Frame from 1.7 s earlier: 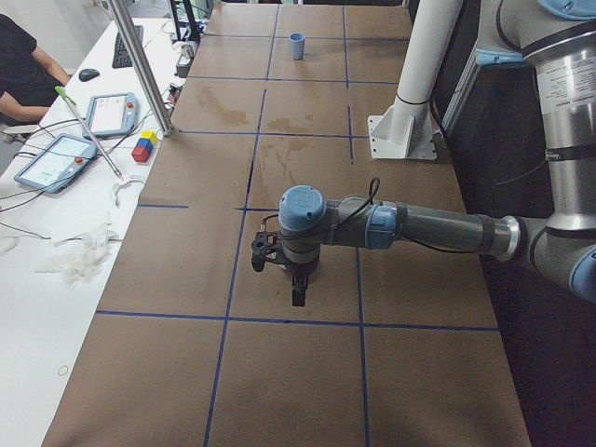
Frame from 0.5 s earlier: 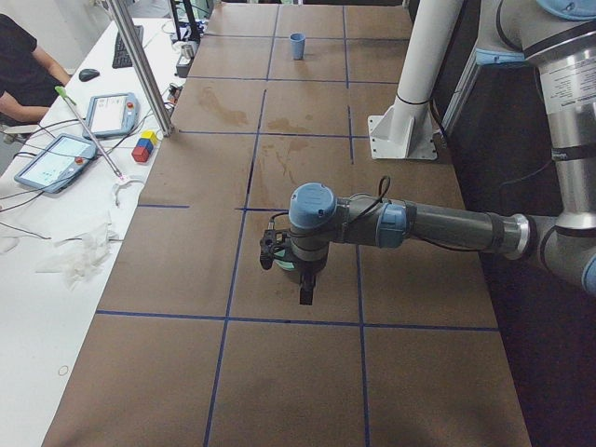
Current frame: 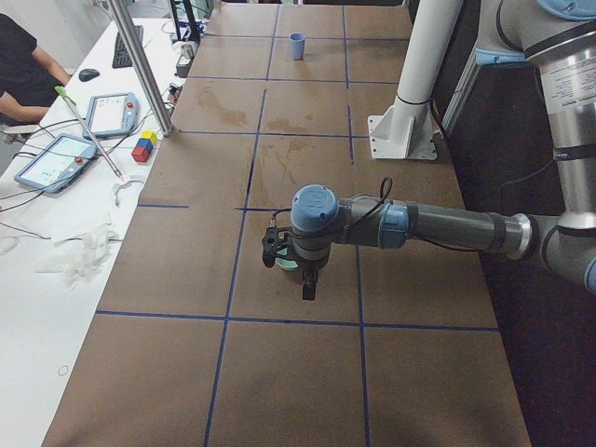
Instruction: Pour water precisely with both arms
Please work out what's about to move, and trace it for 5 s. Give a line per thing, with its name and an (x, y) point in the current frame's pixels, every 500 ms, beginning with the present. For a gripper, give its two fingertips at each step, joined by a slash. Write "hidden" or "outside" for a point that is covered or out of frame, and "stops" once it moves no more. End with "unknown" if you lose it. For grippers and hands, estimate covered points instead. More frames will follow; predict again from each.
robot's left gripper: (309, 294)/(312, 261) (309, 292)/(311, 259) (308, 291)/(311, 259) (304, 286)/(304, 256) (288, 281)/(287, 254) (289, 275)/(288, 250) (291, 277)/(290, 254) (289, 264)/(289, 262) (281, 221)/(281, 221) (289, 169)/(289, 168) (294, 145)/(294, 145)

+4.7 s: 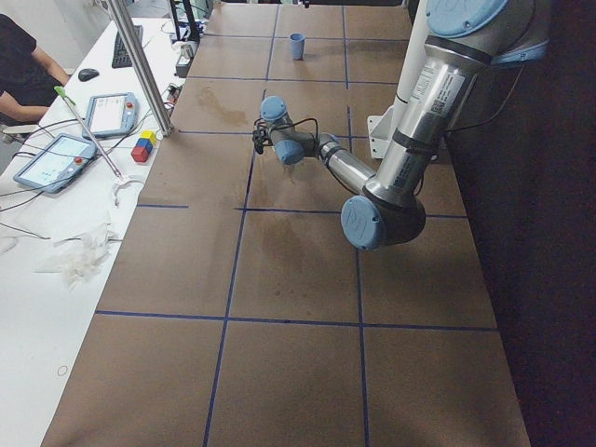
robot's left gripper: (293, 155)/(293, 154) (297, 142)/(297, 142) (301, 141)/(301, 141) (299, 142)/(298, 132) (295, 129)/(293, 110) stops
robot's right gripper: (307, 7)/(301, 1) (308, 7)/(302, 2) (307, 7)/(301, 2) (306, 9)/(299, 4) (304, 13)/(298, 7) (306, 21)/(302, 15) (302, 29)/(301, 20) (304, 35)/(304, 26) (306, 39)/(306, 30) (305, 43)/(306, 34) (303, 46)/(304, 37)

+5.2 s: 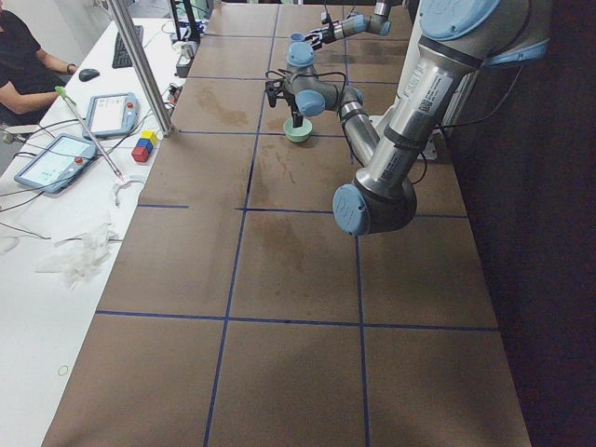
blue cup: (297, 46) (297, 46) (297, 46) (297, 46) (295, 46) (291, 46) (287, 47) (283, 47) hidden hidden hidden
robot's right gripper: (303, 48)/(303, 38) (303, 50)/(302, 41) (301, 48)/(301, 39) (297, 50)/(297, 40) (295, 50)/(295, 40) (291, 50)/(292, 41) (287, 49)/(287, 40) (281, 53)/(280, 43) (280, 67)/(278, 57) (289, 82)/(285, 71) (293, 93)/(289, 80)

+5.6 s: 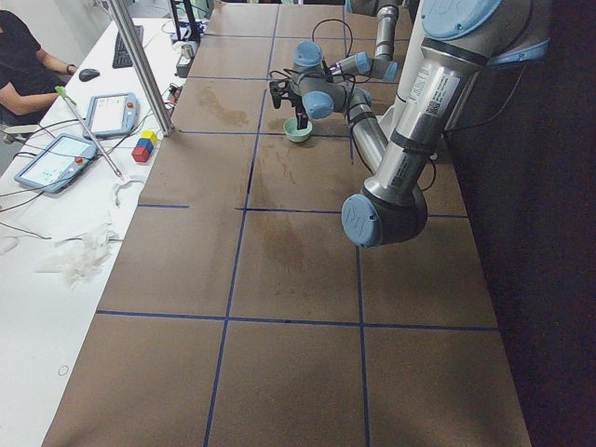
robot's right gripper: (295, 102)/(291, 87) (297, 103)/(290, 87) (296, 107)/(290, 90) (297, 108)/(290, 91) (296, 107)/(289, 91) (296, 104)/(289, 90) (297, 104)/(291, 90) (297, 105)/(291, 89) (297, 105)/(291, 88) (296, 99)/(293, 85) (299, 77)/(296, 67)

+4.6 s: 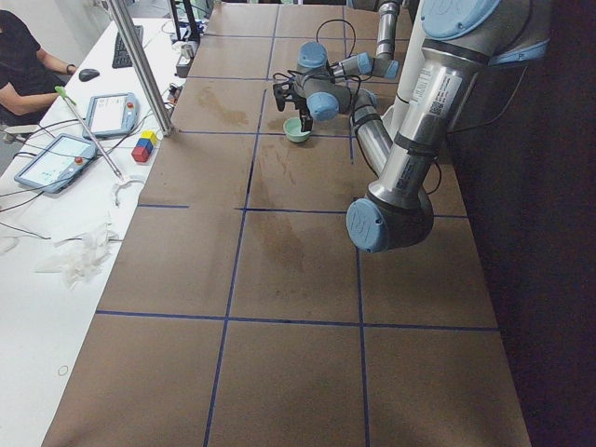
blue cup: hidden (299, 64) (297, 59) (293, 50) (290, 44) stops
robot's right gripper: (296, 97)/(293, 84) (299, 74)/(297, 65) (292, 53)/(292, 44) (288, 47)/(290, 38) (288, 47)/(289, 39) (287, 45)/(288, 38) stops

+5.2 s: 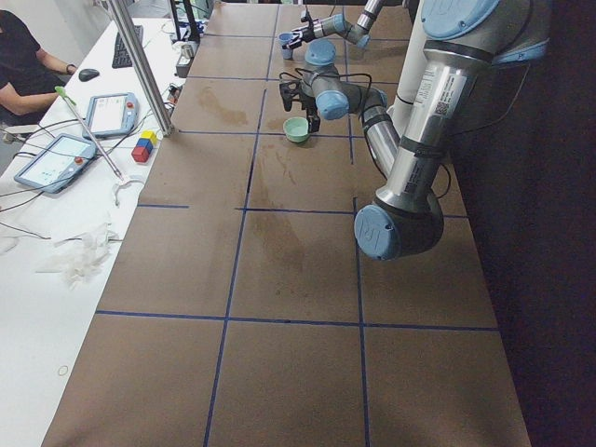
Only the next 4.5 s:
robot's left gripper: (311, 132)/(305, 111) (311, 132)/(305, 111) (311, 133)/(305, 112) (308, 132)/(302, 112) (305, 137)/(300, 119) (304, 139)/(299, 122) (304, 139)/(299, 123) (304, 141)/(299, 126) (304, 144)/(301, 132) (304, 143)/(303, 137)
robot's right gripper: (283, 47)/(285, 38) (284, 43)/(285, 34) (281, 36)/(282, 27) (275, 28)/(276, 20) (268, 21)/(268, 12) (269, 5)/outside outside outside outside outside

